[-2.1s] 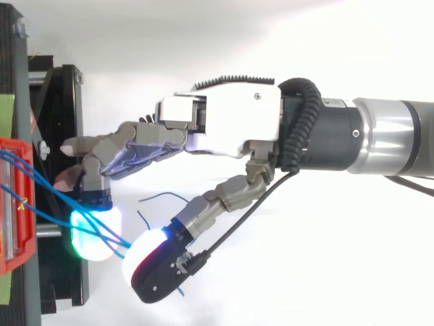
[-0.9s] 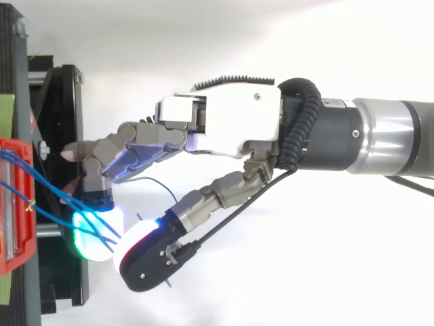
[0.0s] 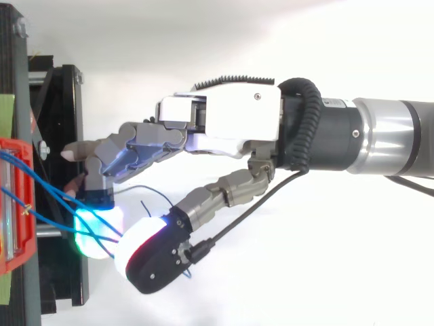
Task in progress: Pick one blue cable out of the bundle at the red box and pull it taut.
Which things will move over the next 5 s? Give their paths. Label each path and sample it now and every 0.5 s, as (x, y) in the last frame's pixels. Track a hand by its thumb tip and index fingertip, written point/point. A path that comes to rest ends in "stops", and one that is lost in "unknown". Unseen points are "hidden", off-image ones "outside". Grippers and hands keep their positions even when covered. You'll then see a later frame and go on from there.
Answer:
blue cable: (97, 217) (102, 213) (104, 215) (106, 217) (106, 215) (106, 208) (105, 211) (103, 213) (104, 210) stops
blue cable: (89, 229) (92, 230) (93, 237) (93, 244) (87, 242) (83, 236) (82, 237) stops
robot hand: (125, 274)/(99, 255) (117, 265)/(104, 253) (119, 269)/(103, 255) (121, 272)/(102, 257) (121, 274)/(107, 256) (134, 272)/(115, 249) (140, 273)/(110, 249) (141, 275)/(107, 249) (132, 269)/(110, 248) (132, 269)/(114, 248) (137, 274)/(113, 249)

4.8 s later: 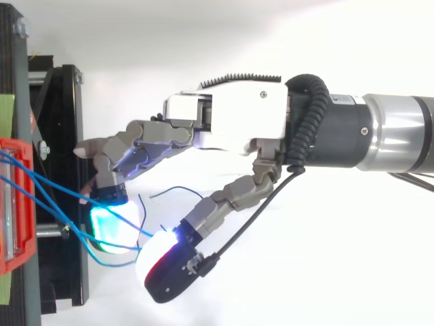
blue cable: (108, 211) (102, 208) (102, 208) (103, 205) (107, 196) (112, 181) (115, 167) (119, 160) stops
blue cable with yellow tie: (88, 237) (88, 238) (88, 238) (88, 235) (86, 224) (81, 214) (77, 215) (82, 204) (81, 194) stops
blue cable: (81, 238) (80, 239) (80, 239) (80, 234) (80, 221) (79, 205) (79, 199) (84, 195) (79, 202) stops
robot hand: (144, 284)/(115, 249) (126, 258)/(111, 248) (121, 256)/(111, 248) (120, 252)/(113, 244) (125, 242)/(119, 231) (133, 224)/(129, 210) (140, 209)/(136, 192) (153, 197)/(151, 183) (167, 194)/(166, 181) (167, 199)/(166, 186) (167, 200)/(166, 186)

